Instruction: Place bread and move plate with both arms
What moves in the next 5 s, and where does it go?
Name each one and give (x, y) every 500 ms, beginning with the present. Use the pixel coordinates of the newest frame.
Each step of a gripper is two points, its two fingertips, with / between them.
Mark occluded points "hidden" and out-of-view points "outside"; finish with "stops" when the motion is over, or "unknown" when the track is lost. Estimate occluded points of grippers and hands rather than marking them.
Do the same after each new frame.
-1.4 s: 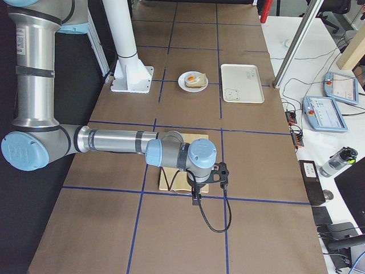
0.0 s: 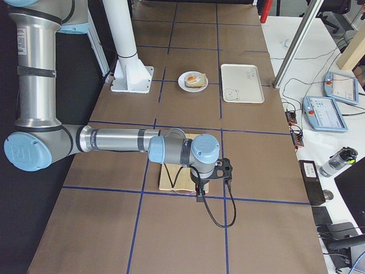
robot's right gripper: (198, 176)/(199, 197) (201, 174)/(203, 195) (203, 170)/(203, 191) (202, 160)/(200, 179) (195, 157)/(192, 174) (191, 155)/(189, 171) (190, 156)/(188, 169) (190, 157)/(189, 169) (190, 159)/(188, 171) (189, 161)/(188, 172) (189, 164)/(188, 171)

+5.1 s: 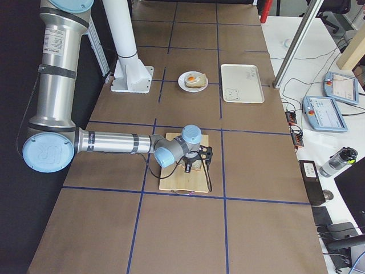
plain bread slice: (191, 163) (192, 161) (192, 160) (196, 149) (203, 130) (207, 108) (202, 80) (199, 72) (197, 76) (195, 79) (195, 80)
robot's right gripper: (189, 165)/(188, 170) (189, 166)/(189, 169) (190, 165)/(190, 166) (191, 157)/(191, 158) (195, 140)/(195, 141) (210, 105)/(210, 106) (205, 76)/(205, 77) (196, 73)/(196, 74) (194, 77)/(194, 77) (193, 79)/(193, 80) (193, 80)/(193, 82)

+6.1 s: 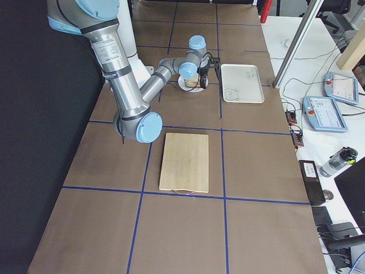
plain bread slice: (194, 79) (194, 79) (194, 79) (194, 79) (194, 79) (194, 79) (194, 79) (194, 79) (194, 79) (201, 77) (210, 74)
white plate with egg toast: (193, 82) (193, 82) (193, 82) (193, 82) (193, 82) (193, 82) (193, 82) (193, 82) (193, 82) (199, 79) (207, 75)
robot's left gripper: (210, 1)/(210, 5) (209, 18)/(210, 19) (205, 37)/(207, 37) (198, 54)/(200, 54) (192, 65)/(194, 64) (192, 70)/(193, 69) (191, 73)/(192, 72) (189, 75)/(190, 75) (188, 77)/(189, 77) (188, 76)/(188, 76) (191, 71)/(191, 71)
robot's right gripper: (206, 77)/(205, 88) (208, 85)/(209, 96) (210, 99)/(213, 111) (209, 103)/(212, 116) (208, 103)/(211, 116) (208, 103)/(211, 116) (209, 104)/(211, 116) (209, 104)/(211, 117) (209, 104)/(211, 117) (209, 104)/(212, 117) (209, 108)/(212, 121)

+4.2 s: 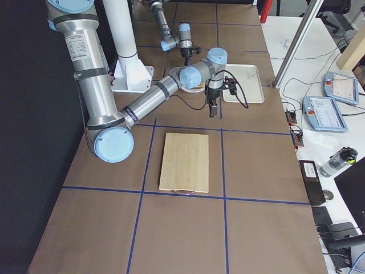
plain bread slice: (194, 79) (204, 76) (213, 72) (223, 70) (231, 72) (239, 73) (246, 75) stops
white plate with egg toast: (193, 82) (202, 78) (210, 74) (219, 71) (228, 73) (238, 75) (245, 77) stops
robot's left gripper: (188, 77)/(188, 77) (188, 75)/(188, 74) (195, 69)/(195, 68) (211, 66)/(211, 66) (229, 69)/(229, 68) (233, 73)/(234, 73) (234, 71)/(237, 69) (230, 51)/(237, 50) (224, 18)/(228, 21) outside/(216, 1) outside
robot's right gripper: (209, 104)/(211, 117) (209, 105)/(212, 117) (209, 110)/(212, 123) (211, 113)/(214, 126) (211, 113)/(214, 126) (212, 112)/(215, 126) (212, 111)/(215, 125) (213, 113)/(216, 127) (212, 121)/(214, 136) (206, 148)/(209, 165) (201, 177)/(204, 198)

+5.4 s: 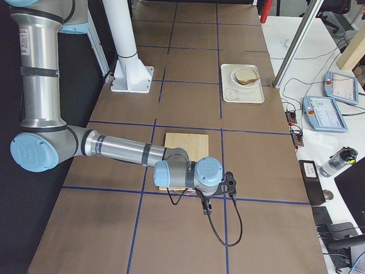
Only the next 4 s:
robot's right gripper: (203, 187)/(206, 208) (205, 185)/(206, 206) (205, 184)/(206, 205) (205, 184)/(205, 205) (204, 178)/(203, 199) (201, 176)/(200, 197) stops

